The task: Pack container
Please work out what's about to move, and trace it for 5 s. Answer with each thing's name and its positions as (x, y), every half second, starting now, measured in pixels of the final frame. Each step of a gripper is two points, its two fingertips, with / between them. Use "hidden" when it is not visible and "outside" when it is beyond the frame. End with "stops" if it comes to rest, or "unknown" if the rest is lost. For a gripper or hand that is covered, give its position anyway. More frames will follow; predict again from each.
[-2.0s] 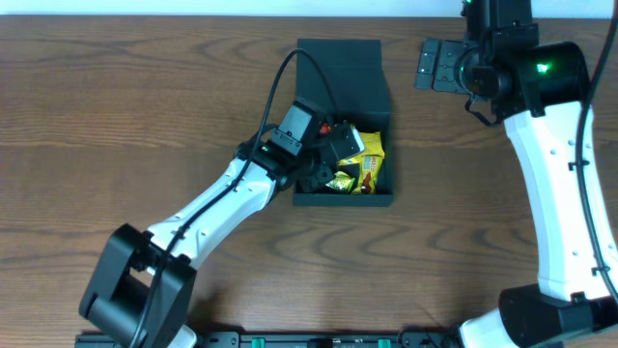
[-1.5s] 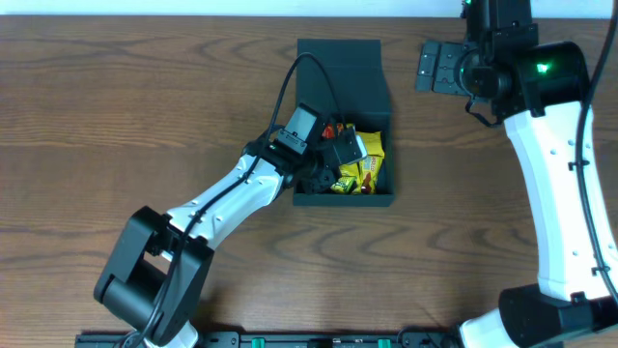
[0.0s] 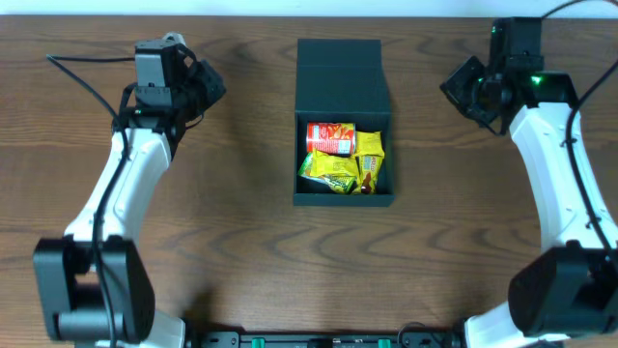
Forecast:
dark green box with hinged lid: (343, 124) (343, 124) (343, 124) (343, 124) (343, 124) (342, 113) (340, 104) (339, 95) (339, 90) (341, 91) (339, 109)
small red can: (330, 137) (330, 137) (330, 137) (330, 137) (330, 137) (329, 129) (326, 125) (324, 121) stops
yellow snack packet: (334, 164) (334, 164) (334, 164) (334, 164) (334, 164) (331, 156) (328, 152) (324, 148) stops
green and yellow snack packet: (325, 174) (325, 174) (325, 174) (325, 174) (325, 174) (323, 164) (319, 160) (316, 155) stops
yellow snack packet: (369, 144) (369, 144) (369, 144) (369, 144) (369, 144) (367, 136) (364, 133) (361, 129) stops
yellow and brown snack packet: (368, 174) (368, 174) (368, 174) (368, 174) (368, 174) (365, 166) (362, 162) (359, 158) stops
left gripper: (223, 89)/(223, 93) (237, 82)/(237, 86) (259, 78)/(259, 81) (287, 87)/(287, 90) (295, 96)/(295, 99) (297, 79)/(297, 82) (296, 66)/(296, 69) (294, 53)/(294, 56) (294, 43)/(294, 46) stops
right gripper: (445, 91)/(444, 86) (431, 92)/(430, 88) (413, 101)/(413, 98) (404, 103)/(404, 101) (391, 102)/(391, 100) (392, 92)/(392, 89) (391, 81)/(391, 78) (390, 70)/(390, 66) (393, 62)/(393, 58) (395, 61)/(395, 57) (388, 65)/(388, 61)

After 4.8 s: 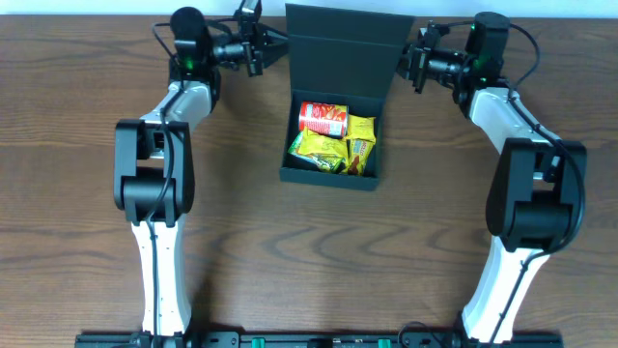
dark green box with hinged lid: (342, 95) (335, 130) (333, 141) (333, 141) (333, 141) (333, 141) (333, 141) (333, 141) (327, 141) (322, 140) (322, 137)
left gripper: (292, 41)/(292, 44) (292, 44)/(292, 47) (292, 36)/(292, 40) (284, 20)/(284, 26) (265, 5)/(265, 12) (225, 9)/(224, 15) (259, 54)/(256, 72) (260, 95)/(257, 103) (271, 104)/(268, 107) (272, 98)/(269, 102) (279, 104)/(276, 108)
right gripper: (394, 64)/(394, 60) (379, 66)/(379, 63) (377, 50)/(377, 46) (398, 43)/(398, 38) (418, 34)/(420, 25) (419, 32)/(430, 16) (390, 97)/(392, 85) (388, 119)/(389, 111) (375, 124)/(376, 118) (366, 120)/(367, 114) (366, 118)/(367, 113)

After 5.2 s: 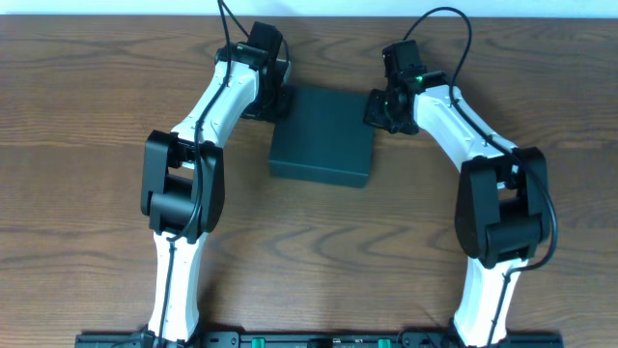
dark green box with hinged lid: (323, 136) (331, 122) (336, 118) (336, 121) (337, 124) stops
left gripper: (286, 108)/(283, 113) (291, 96)/(289, 101) (293, 92)/(292, 98) (293, 96)/(292, 102) (293, 102)/(292, 107) (293, 107)/(291, 113) (253, 125)/(268, 129) (188, 150)/(231, 152) (123, 175)/(194, 175) (118, 179)/(194, 178) (154, 168)/(219, 167)
right gripper: (367, 118)/(368, 112) (376, 100)/(377, 95) (380, 95)/(381, 90) (381, 99)/(382, 94) (383, 102)/(383, 97) (384, 105)/(385, 100) (409, 126)/(425, 121) (451, 158)/(492, 153) (492, 191)/(559, 185) (488, 200)/(558, 196) (453, 192)/(513, 192)

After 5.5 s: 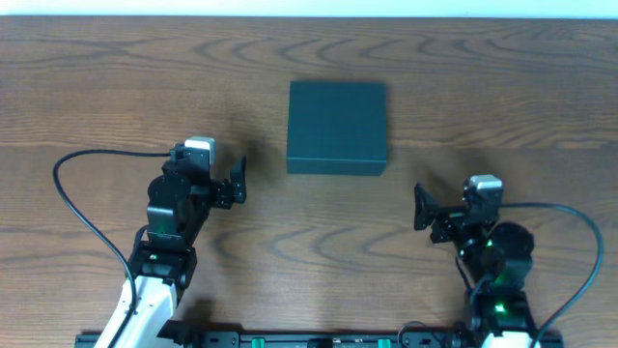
left gripper: (190, 158)/(243, 156) (193, 192)/(236, 192) (191, 206)/(229, 201) (183, 224)/(220, 219) (167, 204)/(211, 193) (159, 200)/(202, 189) (150, 201)/(192, 188) (153, 200)/(197, 188) (151, 197)/(202, 192) stops
right gripper: (418, 185)/(467, 188) (415, 196)/(461, 200) (412, 219)/(454, 224) (410, 205)/(457, 208) (420, 198)/(467, 194) (415, 200)/(463, 194) (416, 200)/(463, 194) (416, 200)/(464, 194) (413, 202)/(467, 191) (415, 203)/(473, 189) (419, 201)/(477, 189)

